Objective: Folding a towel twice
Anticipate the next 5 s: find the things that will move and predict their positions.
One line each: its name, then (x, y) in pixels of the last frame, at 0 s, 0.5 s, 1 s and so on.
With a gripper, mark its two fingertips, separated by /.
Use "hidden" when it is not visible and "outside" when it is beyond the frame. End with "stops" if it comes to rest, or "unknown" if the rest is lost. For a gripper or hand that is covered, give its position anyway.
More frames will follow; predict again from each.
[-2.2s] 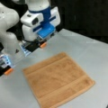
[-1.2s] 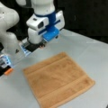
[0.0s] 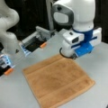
gripper: (74, 58)/(88, 53) (78, 64)/(92, 60) (81, 68)/(95, 64) (86, 75)/(101, 72) (88, 79)/(104, 77) (87, 81)/(102, 81) (85, 82)/(99, 82) (84, 82)/(98, 82) (83, 82)/(97, 82) (83, 83)/(97, 82) (87, 84)/(96, 83)

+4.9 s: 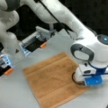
brown towel: (57, 80) (57, 80) (58, 80) (58, 80) (57, 80) (55, 79) (53, 79) (53, 77) (52, 76) (51, 74) (51, 71)
gripper: (86, 84)/(97, 83) (92, 84)/(93, 84) (94, 80)/(95, 80) (92, 77)/(93, 76) (91, 76)/(92, 76) (85, 73)/(86, 73) (75, 66)/(75, 66) (72, 62)/(72, 62) (68, 56)/(69, 56) (62, 53)/(63, 54) (60, 51)/(61, 51)

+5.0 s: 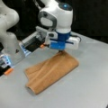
brown towel: (51, 71) (51, 68) (52, 68) stops
gripper: (60, 51)/(61, 51) (64, 49)/(65, 49) (68, 52)/(69, 52) (69, 54)/(70, 54) (65, 52)/(74, 53) (62, 47)/(74, 49) (65, 47)/(77, 49) (73, 55)/(86, 52) (84, 62)/(98, 60) (80, 63)/(93, 62) (76, 62)/(89, 62)

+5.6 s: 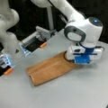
brown towel: (52, 68) (52, 68) (52, 68) (52, 68) (52, 68) (52, 69) (53, 68) (51, 69) (48, 70) (46, 72) (44, 72)
gripper: (74, 63)/(87, 63) (73, 63)/(85, 63) (72, 63)/(84, 63) (71, 62)/(83, 62) (73, 63)/(81, 63) (76, 64)/(77, 64) (76, 60)/(77, 60) (70, 52)/(71, 52) (62, 55)/(63, 54) (52, 61)/(53, 60) (42, 69)/(43, 68)

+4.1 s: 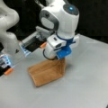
brown towel: (47, 71) (46, 72) (44, 73) (42, 72) (42, 72) (42, 72) stops
gripper: (60, 55)/(61, 55) (49, 62)/(50, 62) (41, 70)/(42, 70) (35, 78)/(36, 78) (35, 82)/(36, 81) (33, 85)/(39, 81) (30, 87)/(41, 79) (28, 84)/(40, 76) (26, 78)/(38, 70) (35, 67)/(47, 60) (48, 60)/(59, 52)

